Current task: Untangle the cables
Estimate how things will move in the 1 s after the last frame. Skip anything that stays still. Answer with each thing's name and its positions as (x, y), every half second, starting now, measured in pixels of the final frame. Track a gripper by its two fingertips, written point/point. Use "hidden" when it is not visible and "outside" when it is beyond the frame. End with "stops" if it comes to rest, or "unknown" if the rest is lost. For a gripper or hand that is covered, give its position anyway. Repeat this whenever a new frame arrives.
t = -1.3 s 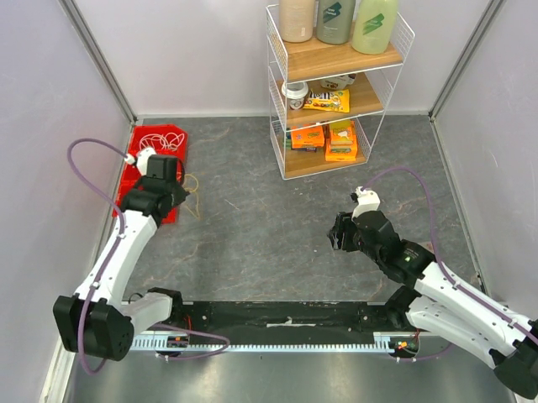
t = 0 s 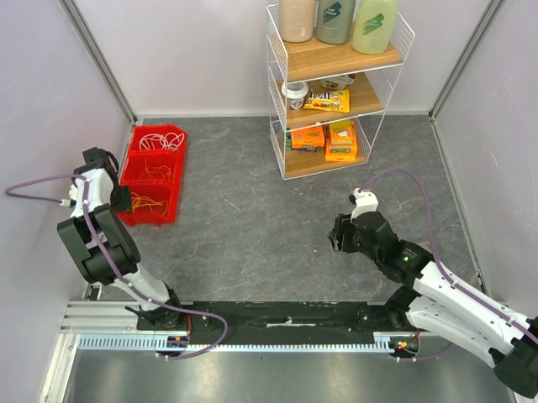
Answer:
robot's left gripper: (129, 211)/(129, 211) (145, 201)/(149, 179) (264, 211)/(283, 213)
robot's right gripper: (330, 234)/(345, 232) (328, 236)/(344, 233) (338, 219)/(366, 218)

